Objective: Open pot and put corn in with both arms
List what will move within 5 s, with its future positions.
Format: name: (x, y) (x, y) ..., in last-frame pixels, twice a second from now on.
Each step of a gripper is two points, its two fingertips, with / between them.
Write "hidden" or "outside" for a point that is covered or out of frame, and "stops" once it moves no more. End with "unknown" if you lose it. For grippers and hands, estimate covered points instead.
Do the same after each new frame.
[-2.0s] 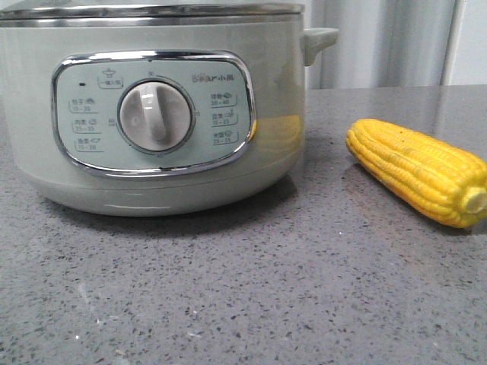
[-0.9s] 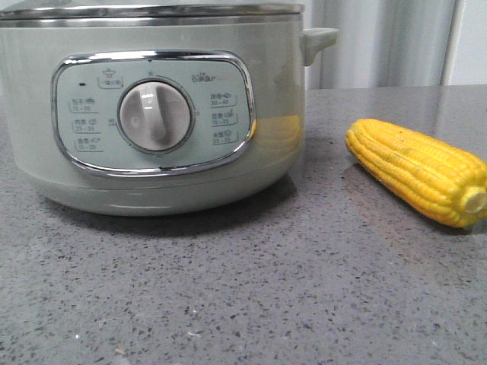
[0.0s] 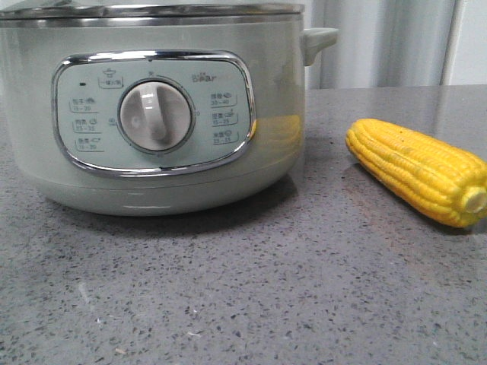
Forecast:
right gripper: outside outside outside outside outside outside outside outside outside (472, 107)/(483, 122) (464, 118)/(477, 133)

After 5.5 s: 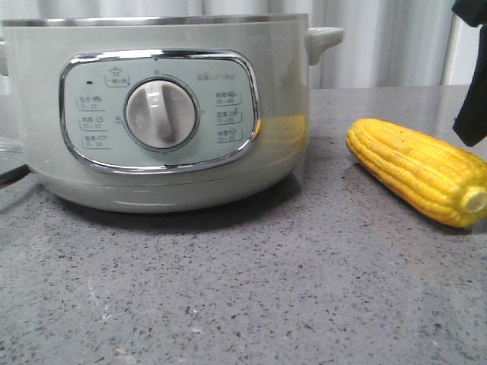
yellow corn cob: (420, 171) (420, 171) (420, 171) (416, 172) (418, 162) (443, 90) (423, 5) (299, 6) (199, 5) hidden hidden
right gripper: (457, 130)/(470, 144) (447, 133)/(459, 146) (422, 141)/(479, 155) (419, 157)/(476, 158) (423, 158)/(479, 151) (433, 145)/(485, 137) outside outside (205, 12)/(254, 3) (173, 1)/(249, 12) (213, 11)/(229, 14)

